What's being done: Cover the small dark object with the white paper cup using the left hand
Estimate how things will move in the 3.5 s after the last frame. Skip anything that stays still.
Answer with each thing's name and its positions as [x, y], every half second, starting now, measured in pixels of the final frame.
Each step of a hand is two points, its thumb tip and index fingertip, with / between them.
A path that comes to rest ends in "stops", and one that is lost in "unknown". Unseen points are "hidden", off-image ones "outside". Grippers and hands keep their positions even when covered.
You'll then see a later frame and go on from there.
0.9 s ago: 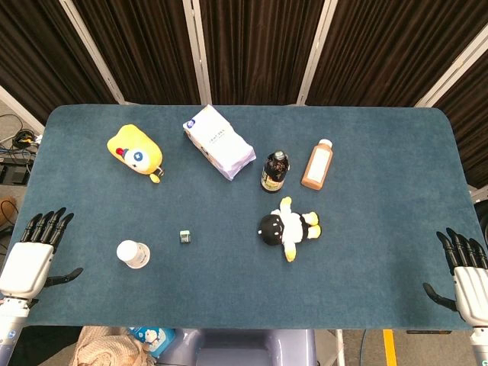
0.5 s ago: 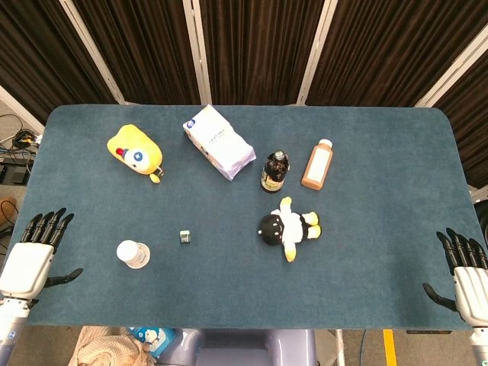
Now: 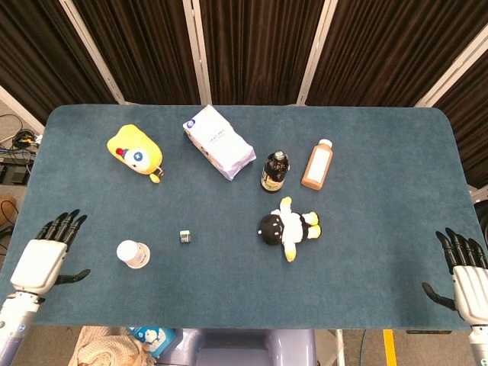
white paper cup: [133, 254] [133, 254] [137, 252] [146, 247] [167, 237] [180, 233] stops
left robot hand: [90, 271]/[87, 216] [113, 267]/[117, 221] [126, 263]/[130, 228] [140, 257]/[143, 229] [161, 247]/[164, 218] [176, 243]/[179, 215] [175, 250]/[183, 206] [131, 258]/[133, 205]

